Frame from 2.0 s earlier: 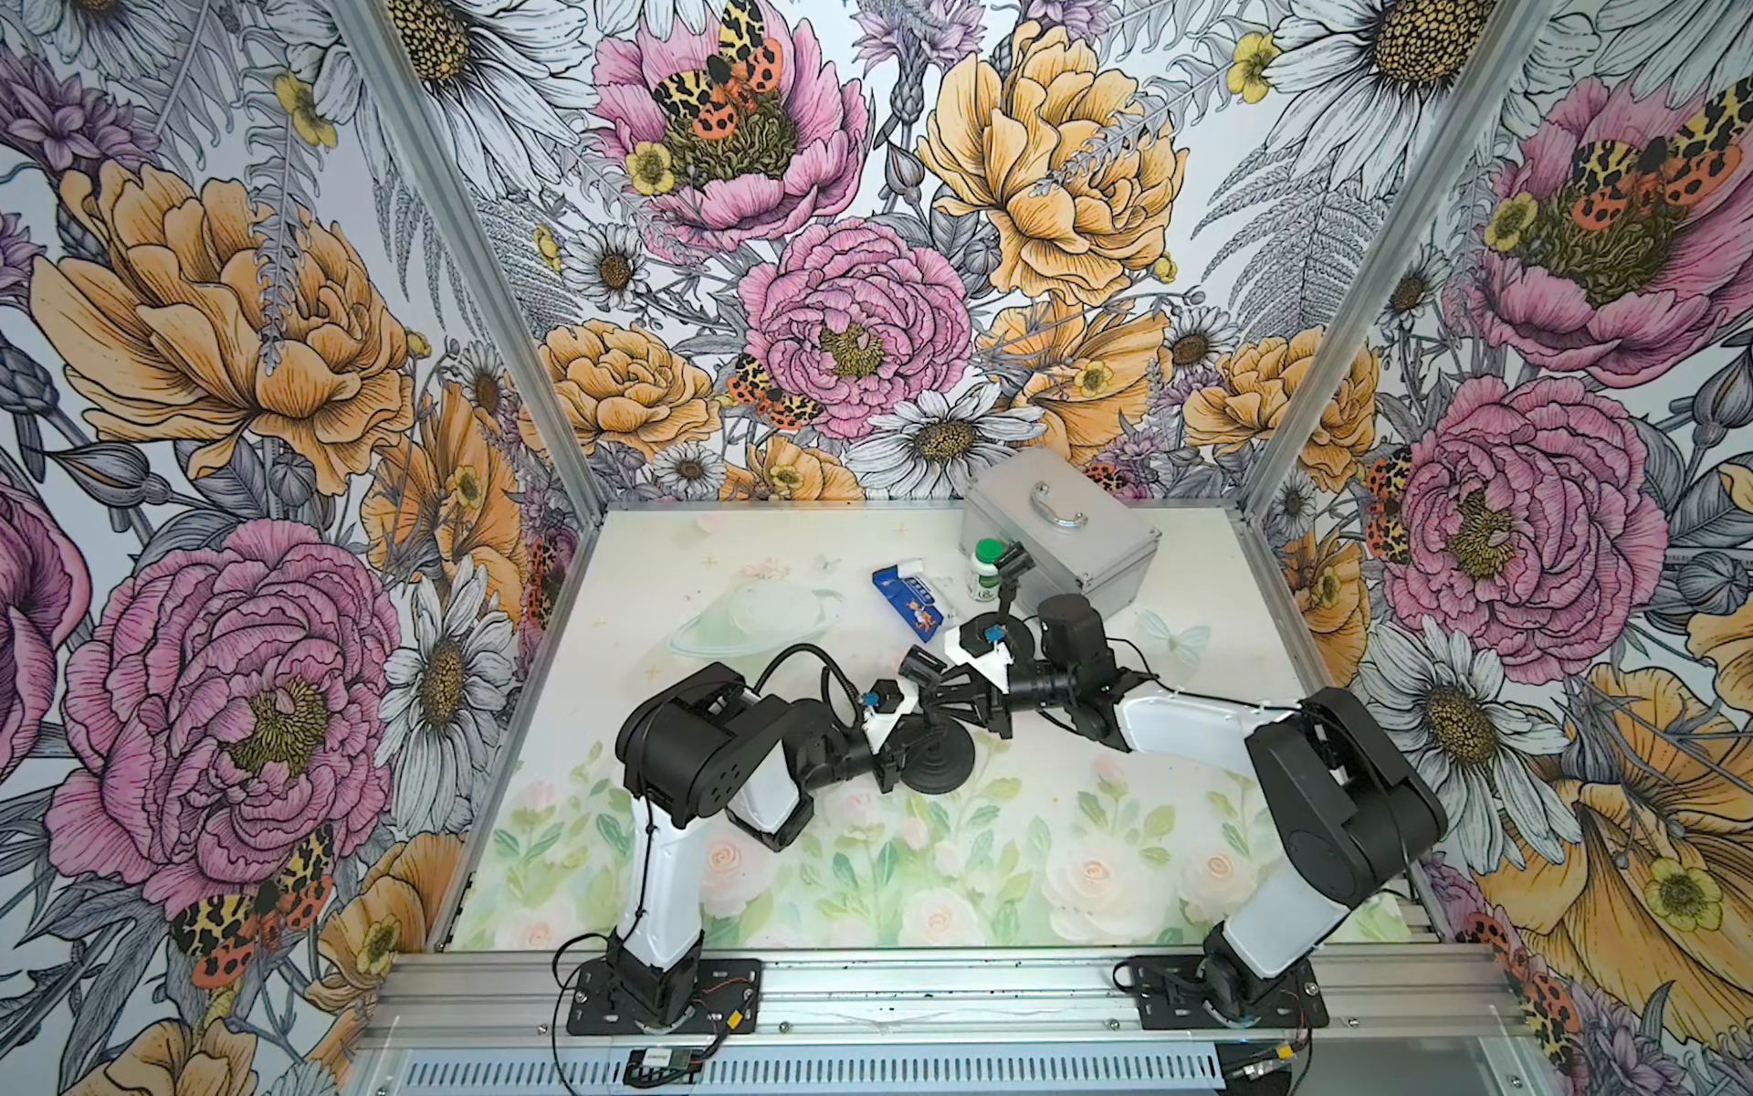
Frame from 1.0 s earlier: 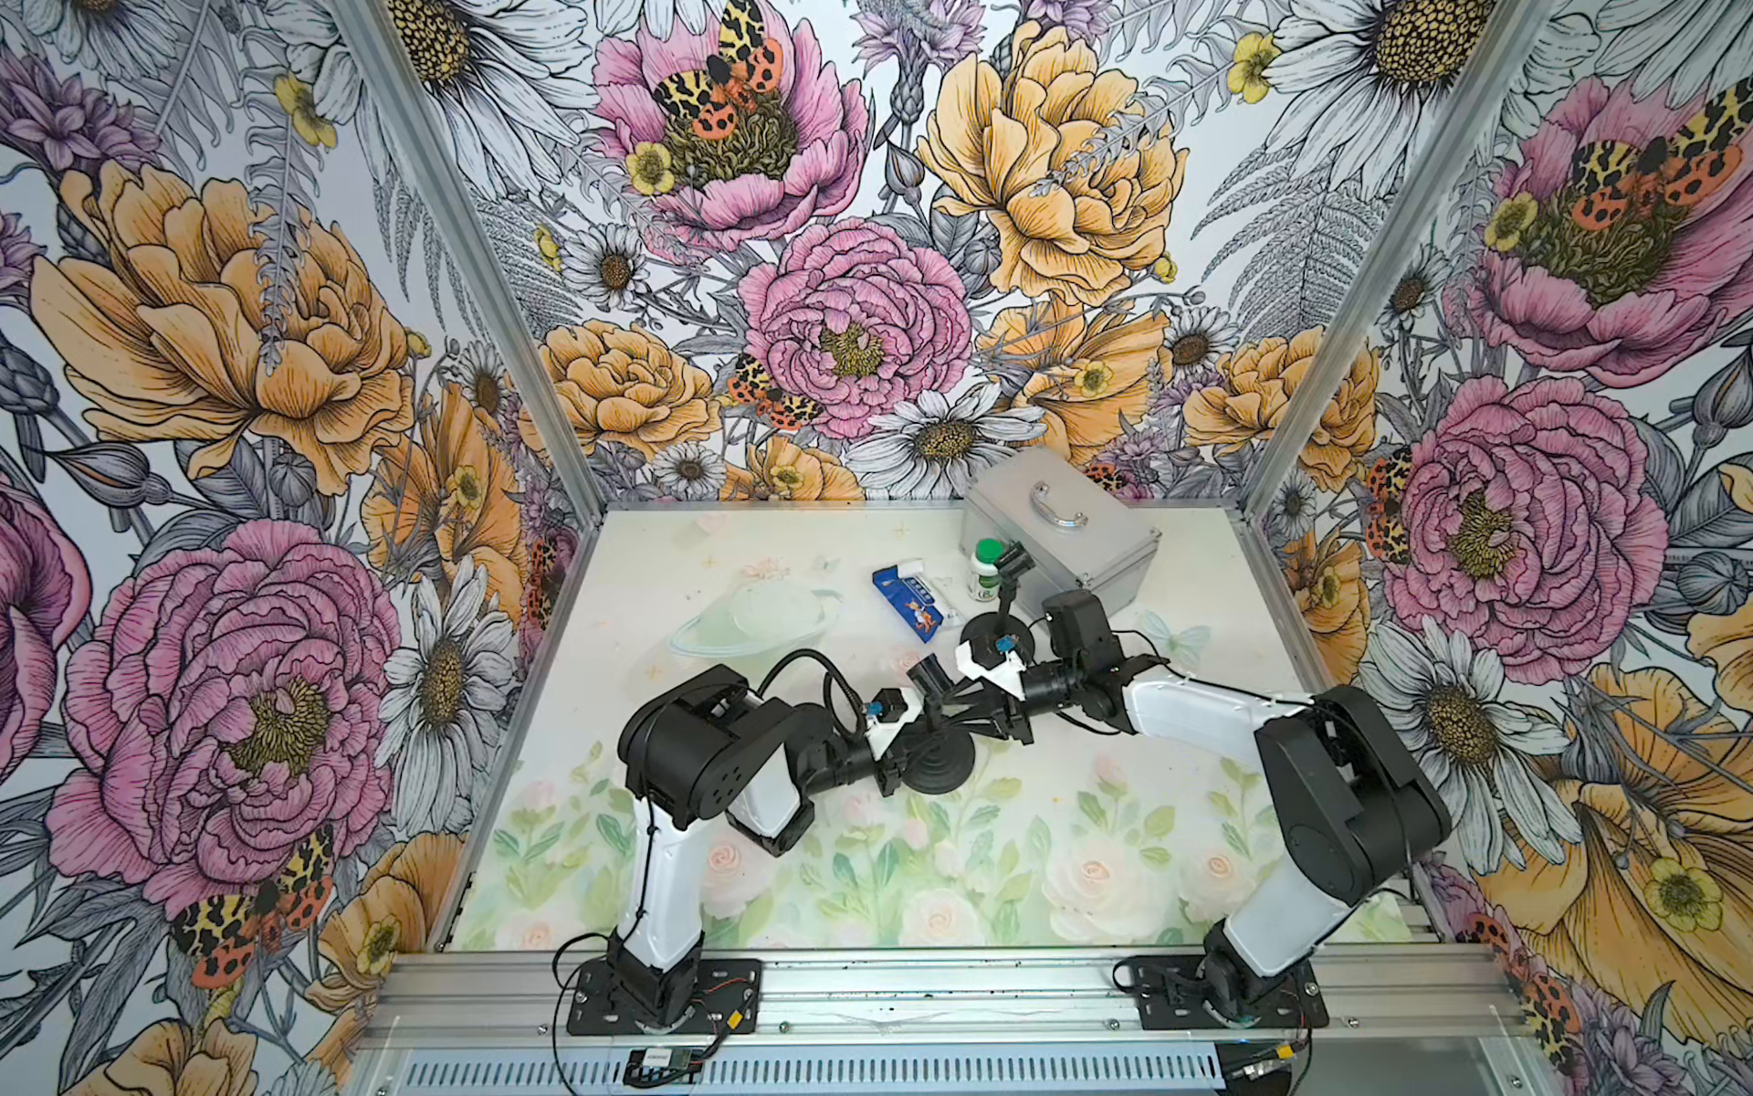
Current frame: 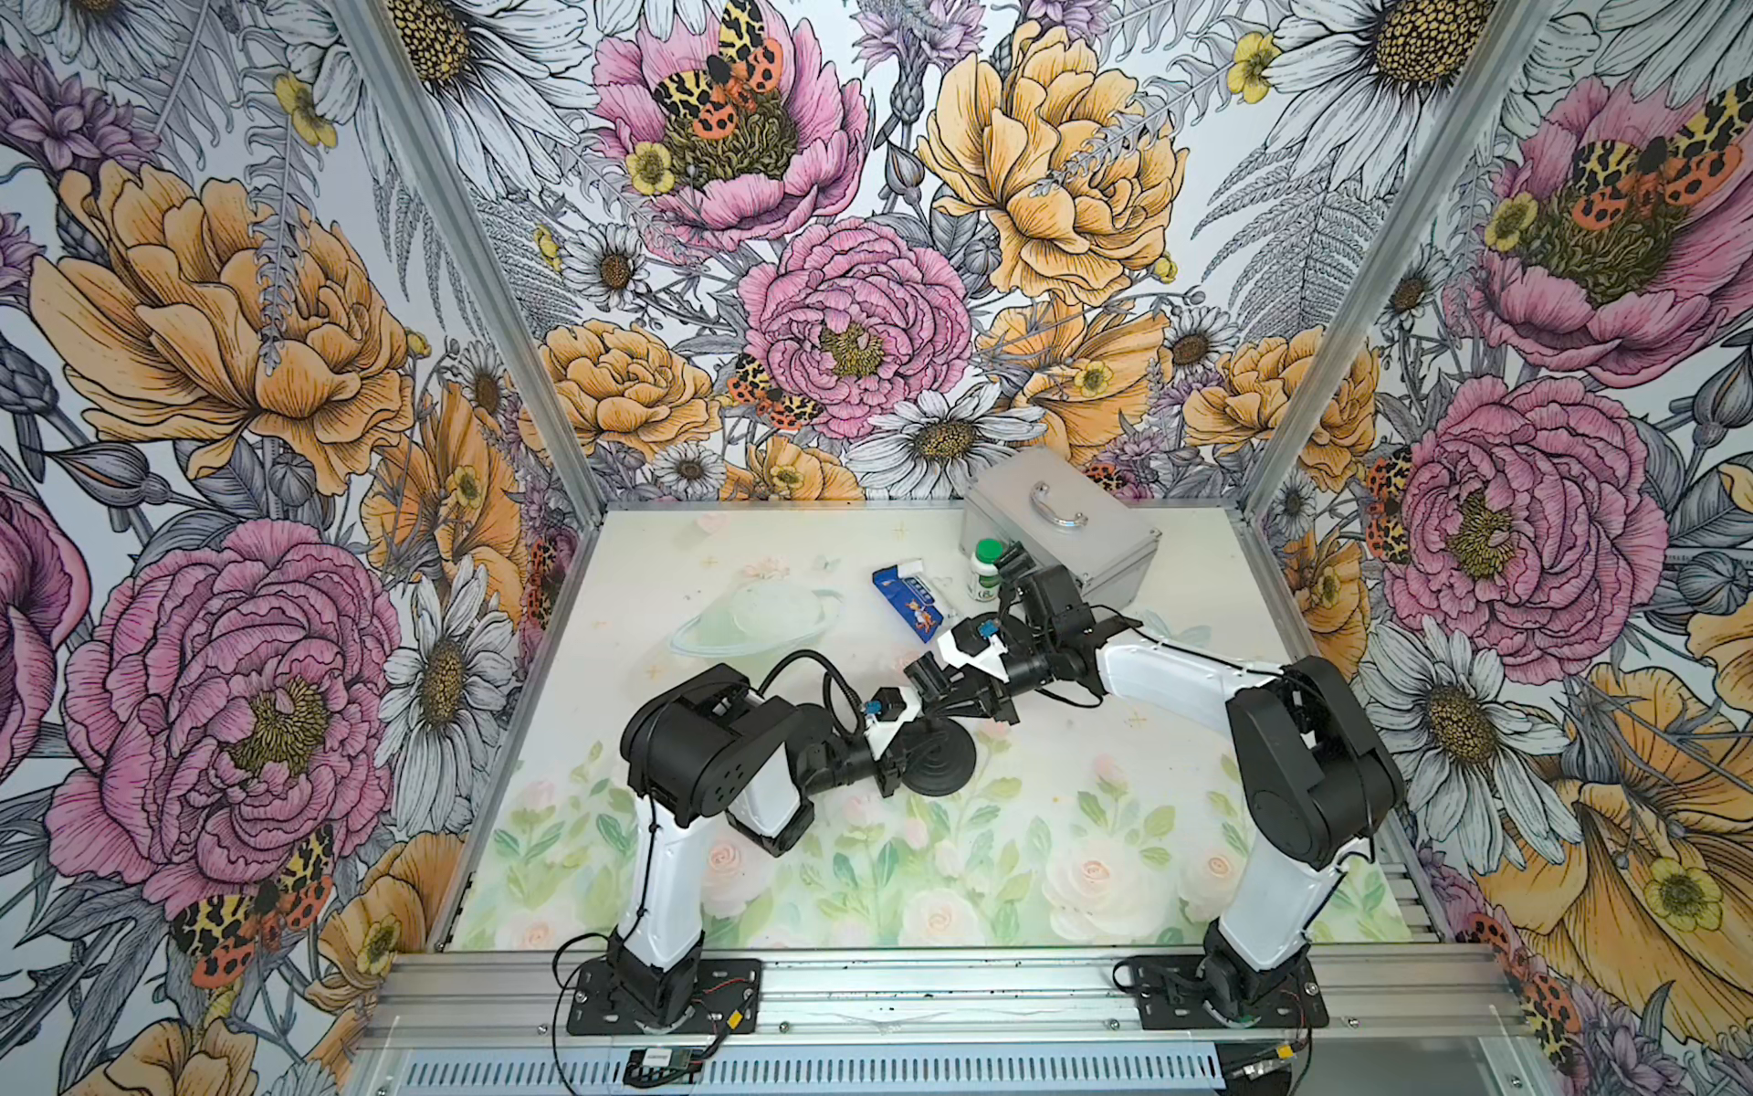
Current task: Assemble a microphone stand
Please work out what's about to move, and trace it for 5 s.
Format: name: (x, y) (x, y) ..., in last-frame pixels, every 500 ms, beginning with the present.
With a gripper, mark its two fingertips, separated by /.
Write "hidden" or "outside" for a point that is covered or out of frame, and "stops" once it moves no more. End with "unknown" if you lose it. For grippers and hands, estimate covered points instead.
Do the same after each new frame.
robot's right gripper: (924, 712)/(921, 700) (921, 707)/(929, 695) (924, 715)/(953, 692) (941, 733)/(965, 673) (923, 718)/(922, 696) (916, 704)/(924, 691) (912, 721)/(936, 692) (909, 713)/(912, 695) (914, 694)/(926, 686) (908, 705)/(929, 679) (900, 702)/(906, 678)

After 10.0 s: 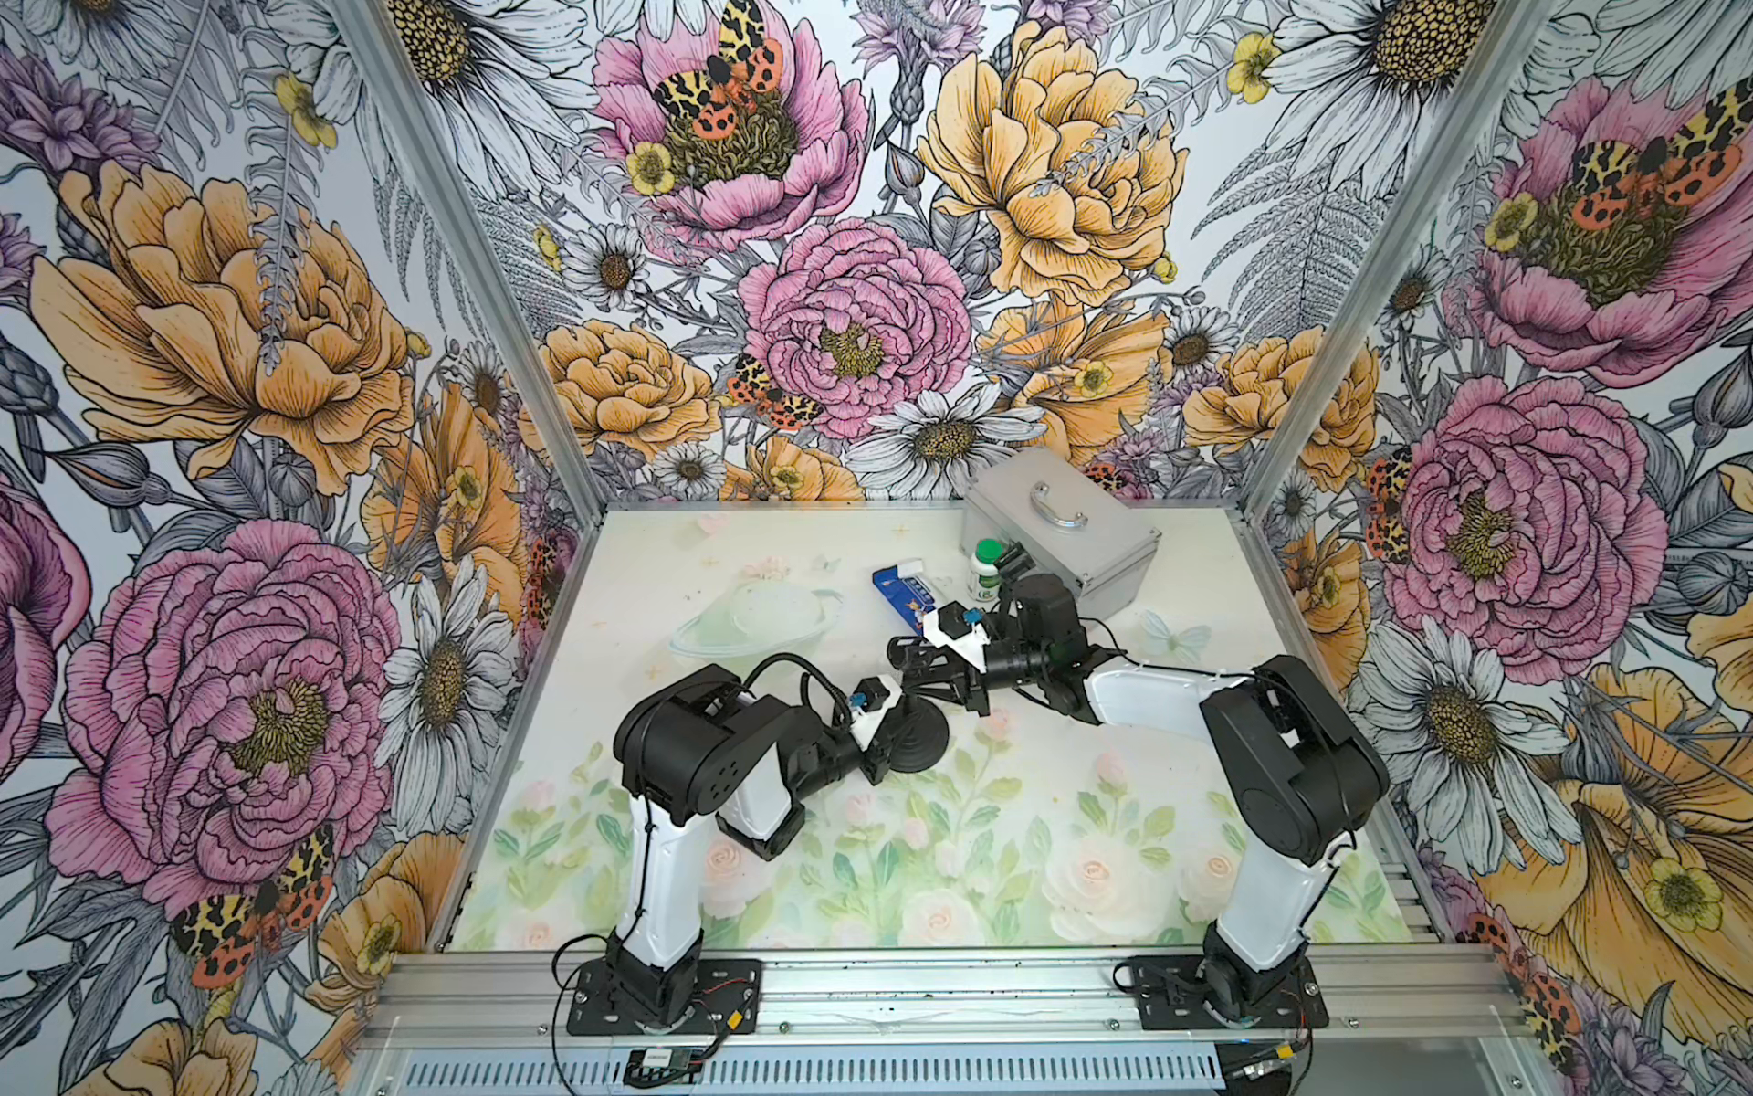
robot's right gripper: (901, 685)/(901, 674) (897, 681)/(909, 674) (912, 697)/(928, 674) (893, 681)/(895, 666) (896, 669)/(907, 662) (898, 685)/(919, 661) (898, 692)/(901, 665) (899, 679)/(907, 667) (899, 694)/(921, 671) (894, 725)/(900, 661) (892, 706)/(908, 651)

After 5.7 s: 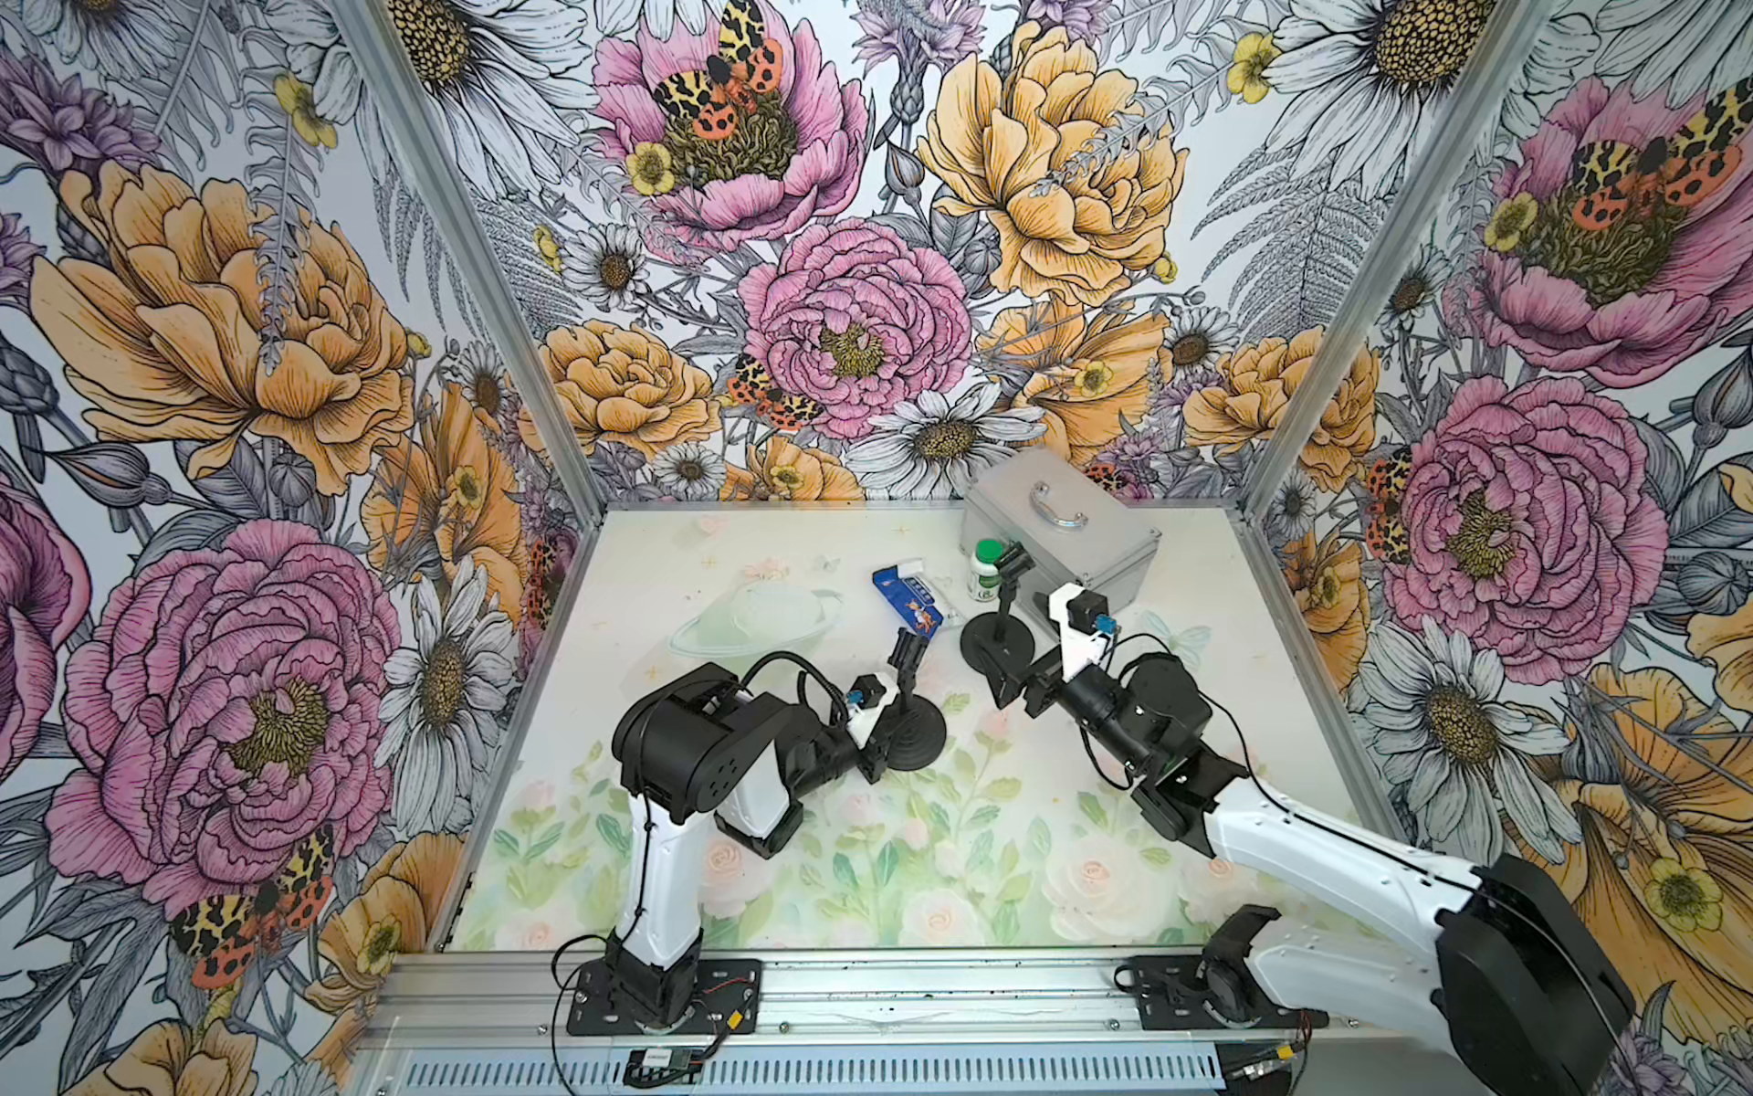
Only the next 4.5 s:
robot's right gripper: (971, 639)/(1030, 601) (930, 706)/(970, 651) (900, 691)/(920, 649) (901, 676)/(908, 660) (904, 677)/(918, 670) (910, 692)/(941, 655) (898, 678)/(906, 657) (899, 673)/(914, 667) (908, 697)/(937, 667) (908, 683)/(920, 653)

